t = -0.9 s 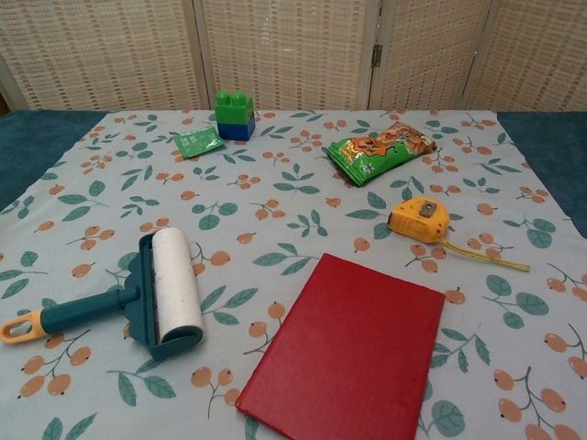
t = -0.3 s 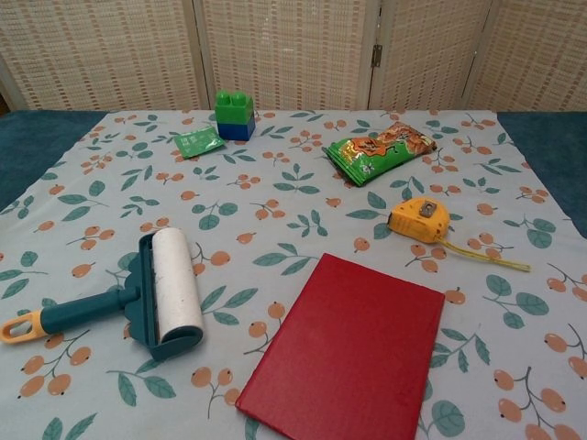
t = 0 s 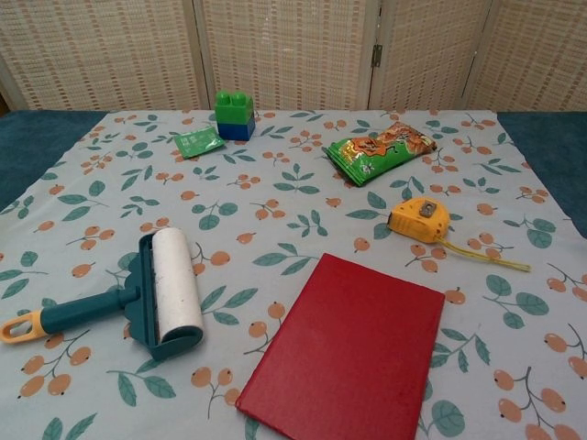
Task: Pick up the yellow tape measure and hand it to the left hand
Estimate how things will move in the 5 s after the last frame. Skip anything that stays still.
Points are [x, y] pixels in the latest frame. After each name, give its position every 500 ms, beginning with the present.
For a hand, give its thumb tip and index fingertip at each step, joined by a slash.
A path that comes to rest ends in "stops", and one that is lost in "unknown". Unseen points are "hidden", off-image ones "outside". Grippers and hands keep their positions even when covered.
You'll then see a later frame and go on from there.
yellow tape measure: [419, 220] [419, 220] [419, 220] [423, 216] [424, 214] [424, 214] [425, 214] [408, 202] [347, 171] [268, 153] [240, 144]
left robot hand: outside outside outside outside outside outside outside outside outside [137, 112]/[128, 0] [190, 121]/[198, 0]
right robot hand: outside [450, 214]/[417, 138] [431, 224]/[402, 154] [431, 229]/[406, 165] [435, 228]/[406, 165] [434, 232]/[401, 178] [434, 234]/[405, 192] [415, 221]/[394, 182] [351, 192]/[339, 146] [270, 178]/[264, 126] [240, 168]/[237, 117]

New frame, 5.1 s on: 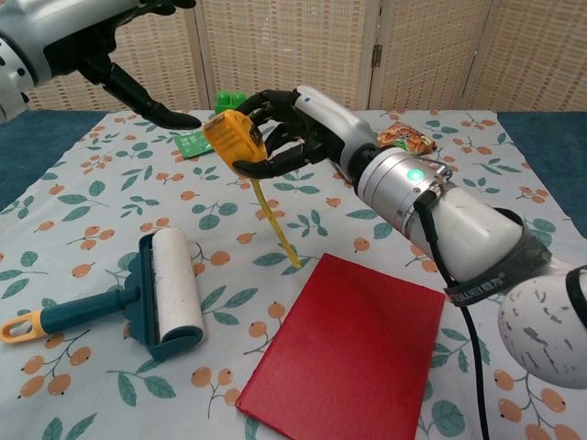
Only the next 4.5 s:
yellow tape measure: [236, 142] [240, 137] [243, 139] [245, 140] [249, 139] [251, 136] [253, 132] [271, 132] [331, 144] [385, 157]
left robot hand: [198, 123]/[211, 0] [229, 127]/[242, 0] [237, 127]/[256, 0] [237, 120]/[257, 6] [229, 108]/[249, 7] [226, 104]/[244, 61] [223, 101]/[230, 92] [206, 90]/[213, 82] [159, 63]/[167, 55] [120, 43]/[127, 36]
right robot hand: [236, 166]/[233, 115] [238, 159]/[238, 108] [242, 163]/[240, 110] [243, 163]/[242, 112] [250, 162]/[248, 111] [251, 159]/[250, 109] [254, 156]/[253, 105] [273, 156]/[269, 107] [334, 167]/[324, 119] [390, 179]/[375, 130]

